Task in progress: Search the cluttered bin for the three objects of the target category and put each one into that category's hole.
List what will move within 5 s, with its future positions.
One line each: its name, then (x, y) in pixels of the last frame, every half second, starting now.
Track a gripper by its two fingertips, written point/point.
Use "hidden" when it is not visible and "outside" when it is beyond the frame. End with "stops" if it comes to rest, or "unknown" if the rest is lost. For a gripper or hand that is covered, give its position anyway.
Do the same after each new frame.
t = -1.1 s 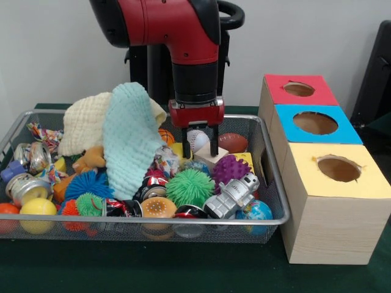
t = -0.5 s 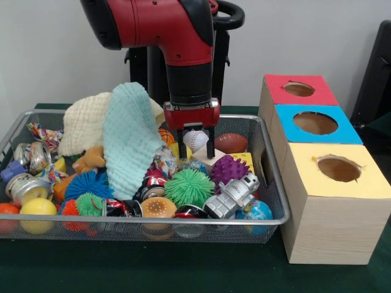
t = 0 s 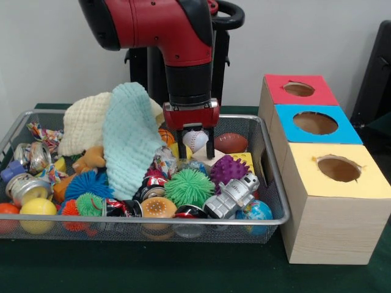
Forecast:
crushed clear plastic bottle with blue label: (191, 170) (190, 171) (190, 172) (191, 172) (191, 172) (190, 171) (188, 170) (185, 170) (188, 170) (204, 174) (206, 179)
purple knobbly ball: (230, 174) (230, 175) (230, 175) (230, 176) (230, 176) (230, 176) (230, 175) (230, 175) (229, 175) (237, 174) (241, 176)
gripper: (205, 158)/(185, 160) (204, 160)/(184, 162) (204, 162)/(184, 165) (204, 164)/(184, 167) (204, 164)/(184, 167) (202, 163)/(182, 166) (201, 160)/(181, 164) (194, 157)/(173, 160) (196, 156)/(175, 159) (217, 159)/(197, 163) (216, 168)/(196, 172)

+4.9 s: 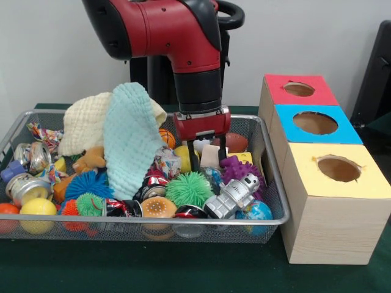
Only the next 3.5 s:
crushed clear plastic bottle with blue label: (207, 178) (203, 181) (203, 182) (204, 180) (202, 161) (196, 144) (196, 135) (197, 131)
green spiky rubber ball: (190, 192) (188, 193) (187, 193) (186, 191) (190, 187) (191, 181) (191, 178) (192, 177)
purple knobbly ball: (241, 176) (238, 176) (236, 177) (236, 176) (233, 173) stops
gripper: (218, 166)/(198, 170) (210, 174)/(190, 178) (201, 177)/(194, 178) (201, 176)/(195, 177) (199, 151)/(193, 152) (188, 133)/(181, 133) (189, 125)/(183, 126) (195, 108)/(189, 109)

